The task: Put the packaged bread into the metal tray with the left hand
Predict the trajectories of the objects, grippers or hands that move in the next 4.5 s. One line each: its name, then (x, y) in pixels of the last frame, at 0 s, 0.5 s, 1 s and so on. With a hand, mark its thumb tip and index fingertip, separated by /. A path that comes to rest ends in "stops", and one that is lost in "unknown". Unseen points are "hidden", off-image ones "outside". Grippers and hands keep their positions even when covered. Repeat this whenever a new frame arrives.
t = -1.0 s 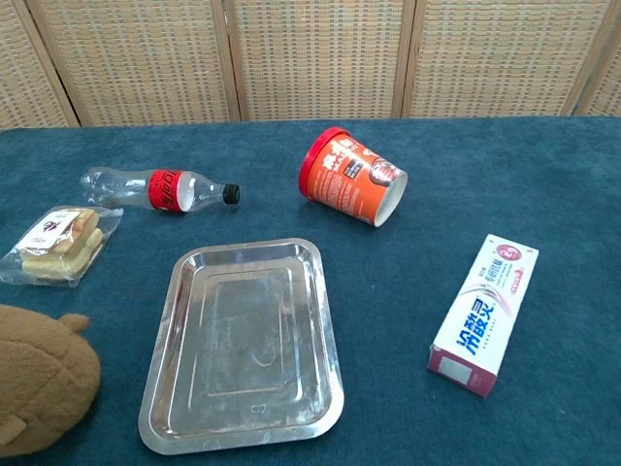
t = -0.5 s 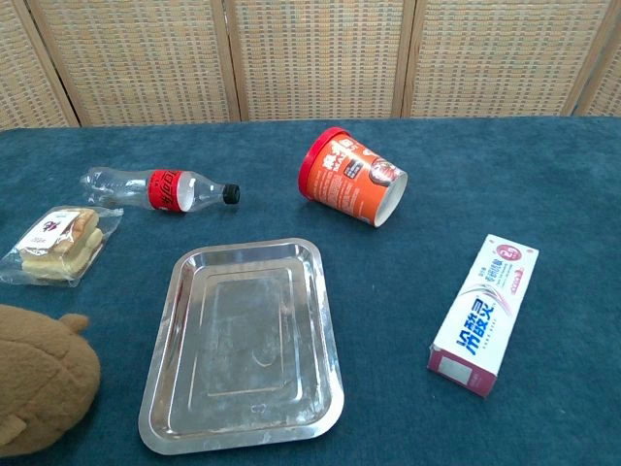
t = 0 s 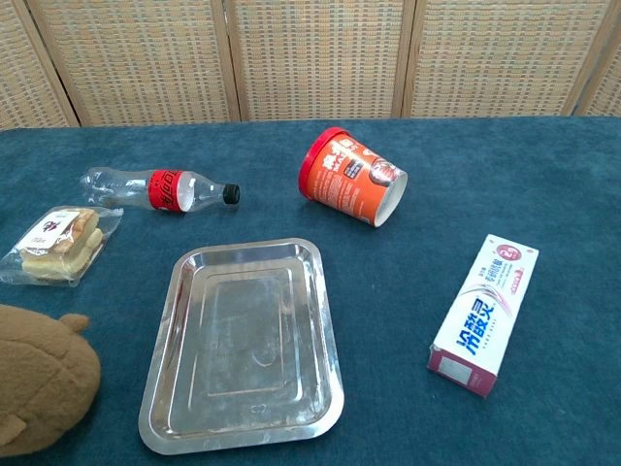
packaged bread: (60, 245) (60, 245) (60, 245) (60, 245) (68, 244) (86, 214) (169, 213) (225, 241) (232, 279) (229, 281)
left robot hand: outside (0, 252)/(18, 161) (0, 262)/(40, 170) (21, 269)/(65, 188) (54, 265)/(83, 209) (71, 236)/(105, 178) (150, 232)/(189, 173) (204, 256)/(248, 194) (196, 273)/(254, 191) (162, 244)/(224, 142)

